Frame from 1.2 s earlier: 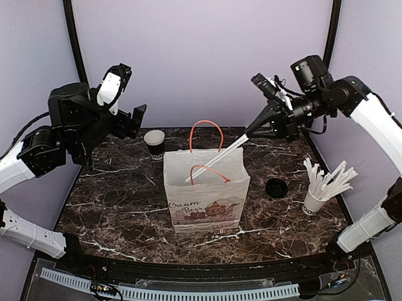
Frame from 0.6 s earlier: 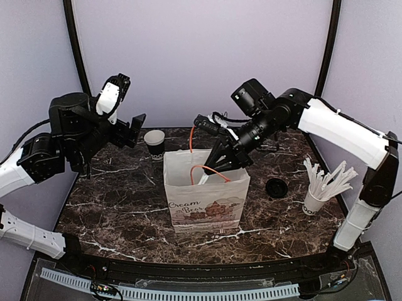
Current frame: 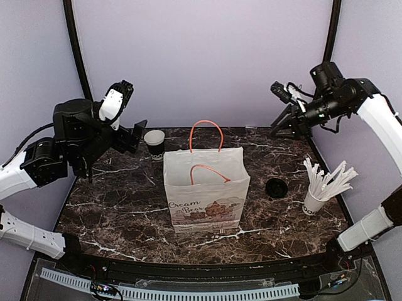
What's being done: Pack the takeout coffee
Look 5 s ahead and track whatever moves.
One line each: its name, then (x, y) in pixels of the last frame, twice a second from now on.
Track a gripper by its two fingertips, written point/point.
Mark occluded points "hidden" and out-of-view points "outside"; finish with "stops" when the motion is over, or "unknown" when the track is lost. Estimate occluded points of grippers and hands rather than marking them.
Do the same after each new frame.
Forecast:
white paper-wrapped straw: (312, 182) (312, 182) (312, 182) (314, 175) (326, 133) (301, 100) (255, 111) (209, 151) (185, 174) hidden hidden
robot's left gripper: (116, 107)/(146, 122) (117, 110)/(146, 127) (108, 112)/(138, 126) (110, 112)/(139, 127) (114, 114)/(143, 129) (121, 112)/(151, 129) (119, 111)/(148, 127) (116, 112)/(146, 128) (110, 114)/(140, 128) (109, 118)/(139, 133) (101, 115)/(130, 123)
robot's right gripper: (271, 135)/(272, 128) (306, 151)/(310, 144) (305, 159)/(309, 155) (308, 160)/(309, 160) (324, 119)/(324, 119) (313, 81)/(313, 81) (290, 68)/(290, 68) (228, 111)/(227, 111) (184, 162)/(184, 161) (211, 145)/(209, 136) (279, 123)/(293, 112)

